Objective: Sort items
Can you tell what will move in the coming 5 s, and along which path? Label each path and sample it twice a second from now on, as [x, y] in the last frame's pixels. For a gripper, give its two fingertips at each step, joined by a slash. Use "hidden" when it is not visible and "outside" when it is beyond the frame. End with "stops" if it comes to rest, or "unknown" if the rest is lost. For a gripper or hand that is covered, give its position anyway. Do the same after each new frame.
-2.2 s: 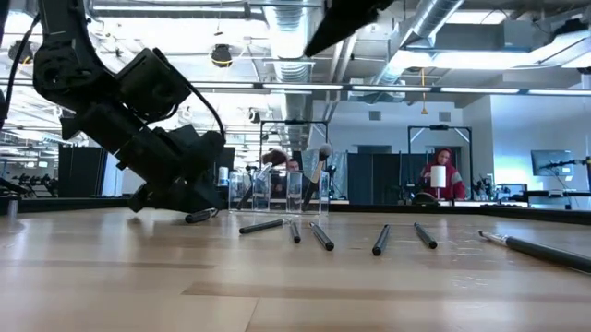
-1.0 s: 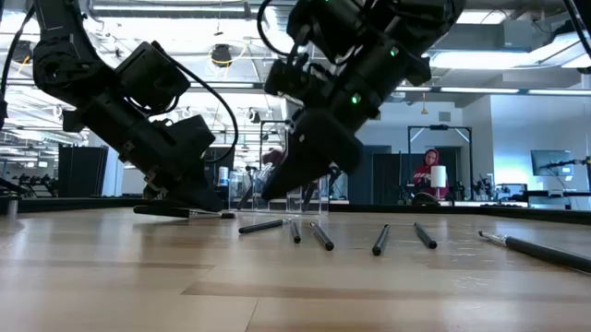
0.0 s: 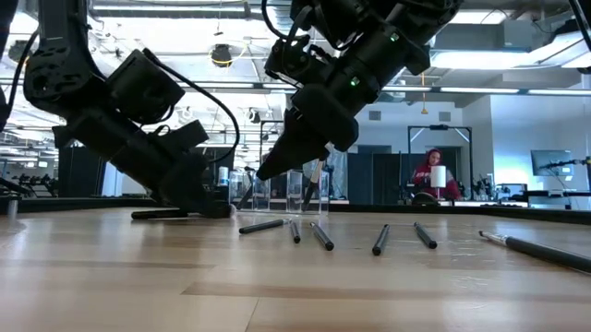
black makeup brush with wide dark bristles: [183, 214] [172, 104] [165, 31] [165, 20] [168, 18] [172, 17] [175, 17] [193, 32] [232, 70] [253, 119] [266, 147]
robot's left gripper: [212, 226]/[213, 226] [230, 98]/[230, 96] outside outside outside outside outside [219, 10]/[218, 5] [212, 61]/[213, 57] [212, 75]/[213, 70] [212, 79]/[212, 75]
robot's right gripper: [259, 176]/[261, 171] [245, 148]/[249, 147] [264, 12]/[267, 19] [187, 20]/[192, 31] [167, 0]/[174, 13] outside/[173, 11] [170, 7]/[173, 13] [177, 40]/[179, 42] [252, 56]/[254, 57] [263, 152]/[265, 152] [263, 154]/[270, 154]

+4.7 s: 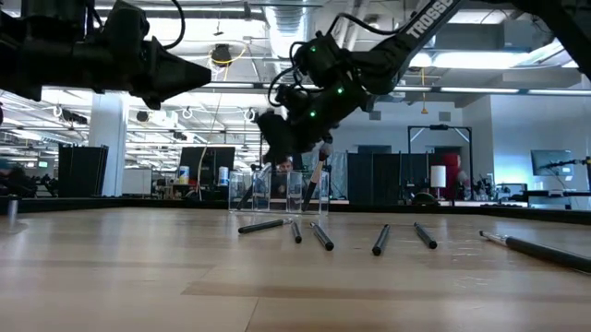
black makeup brush with wide dark bristles: [261, 138] [268, 153] [275, 168] [283, 183] stops
thin black makeup brush: [266, 225] [266, 225] [266, 225] [266, 225] [266, 225] [268, 224] [241, 221] [204, 219] [200, 219] [199, 193] [198, 163]
robot's left gripper: [212, 78]/[212, 74] [212, 82]/[212, 76] [238, 133]/[239, 125] [277, 191]/[284, 187] [280, 220]/[287, 217] [275, 224]/[282, 223] [261, 226]/[262, 227] [227, 211]/[230, 213] [225, 240]/[226, 241] [236, 163]/[236, 163] [232, 160]/[232, 160]
robot's right gripper: [267, 157]/[269, 157] [262, 151]/[271, 151] [275, 62]/[282, 66] [278, 32]/[284, 41] [280, 32]/[286, 41] [281, 33]/[287, 42] [286, 42]/[292, 50] [288, 43]/[293, 51] [293, 75]/[298, 81] [257, 120]/[262, 125] [242, 143]/[252, 150]

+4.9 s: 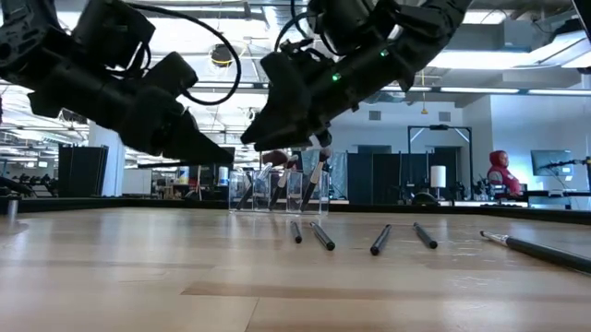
thin black makeup brush: [198, 164] [202, 154] [203, 151] [206, 152] [242, 149] [284, 149] [313, 155] [311, 169] [309, 182] stops
robot's left gripper: [233, 161]/[233, 161] [237, 148]/[237, 149] [238, 145]/[238, 145] stops
robot's right gripper: [242, 141]/[253, 148] [242, 144]/[251, 150] [244, 145]/[247, 148] [244, 145]/[244, 146] [265, 153]/[265, 153] [330, 102]/[330, 102] [335, 132]/[335, 132] [332, 134]/[333, 131] [372, 101]/[378, 102] [462, 117]/[467, 116] [470, 91]/[488, 98]

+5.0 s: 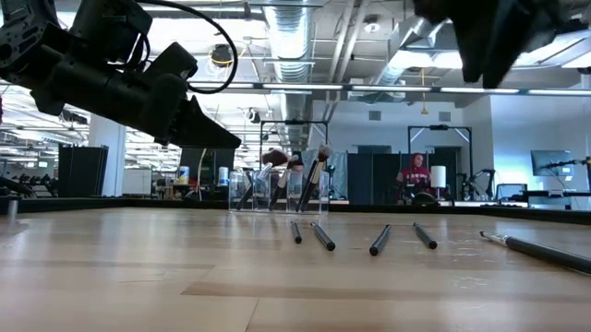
black makeup brush with tapered silver ferrule: [541, 252] [541, 252] [537, 249] [509, 241] [450, 233] [392, 226] [370, 191] [357, 151] [344, 110] [328, 66] [290, 76]
robot's left gripper: [239, 145]/[241, 144] [240, 144]/[242, 143] [241, 145]/[243, 145] [241, 146]/[243, 145] [241, 145]/[244, 144] [241, 145]/[244, 144] [241, 146]/[243, 144] [241, 146]/[243, 144] [241, 146]/[243, 144] [244, 138]/[248, 136] [275, 76]/[276, 68]
robot's right gripper: [471, 87]/[487, 93] [490, 195]/[516, 199] [491, 252]/[512, 251] [478, 250]/[482, 250] [369, 125]/[370, 125] [334, 131]/[335, 131] [346, 186]/[357, 185] [368, 242]/[377, 239] [319, 113]/[320, 113] [329, 48]/[329, 49] [280, 80]/[280, 81]

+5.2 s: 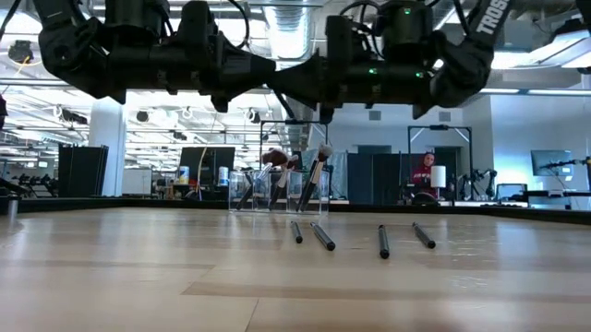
black makeup brush with tapered silver ferrule: [272, 85] [271, 85] [266, 102] [260, 123] [260, 155] [268, 179] [270, 184] stops
thin black makeup brush: [424, 235] [424, 235] [424, 235] [424, 235] [424, 235] [424, 235] [424, 235] [424, 235] [418, 224] [402, 197] [386, 170]
robot's left gripper: [276, 74]/[276, 67] [276, 71]/[276, 69] [273, 102]/[273, 102] [268, 119]/[269, 119] [269, 153]/[271, 153] [268, 150]/[273, 150] [285, 139]/[289, 138] [292, 131]/[293, 129] stops
robot's right gripper: [266, 82]/[266, 83] [263, 83]/[264, 85] [280, 133]/[283, 137] [298, 113]/[303, 118] [297, 122]/[302, 126] [293, 117]/[300, 126] [359, 170]/[373, 188] [401, 196]/[423, 209] [391, 230]/[412, 237] [392, 238]/[393, 238] [368, 184]/[368, 184]

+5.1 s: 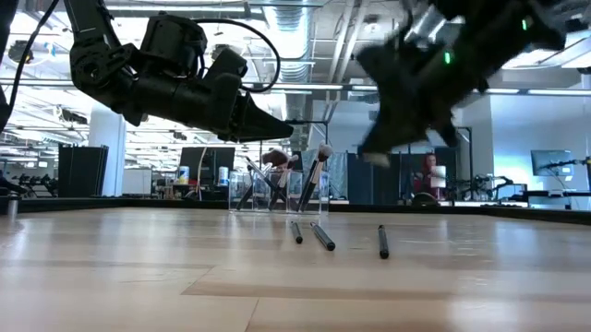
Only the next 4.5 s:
thin black makeup brush: [383, 164] [333, 84] [305, 129] [299, 160] [303, 180] stops
thin black makeup brush: [383, 242] [383, 242] [383, 242] [383, 242] [383, 242] [383, 242] [383, 242] [383, 242] [381, 242] [405, 237]
robot's right gripper: [359, 156]/[359, 156] [303, 42]/[303, 42] [295, 100]/[295, 100] [285, 114]/[287, 115] [275, 78]/[282, 82] [311, 53]/[314, 66] [356, 170]/[366, 181] [369, 196]/[385, 207] [353, 233]/[368, 240] [353, 249]/[354, 249]

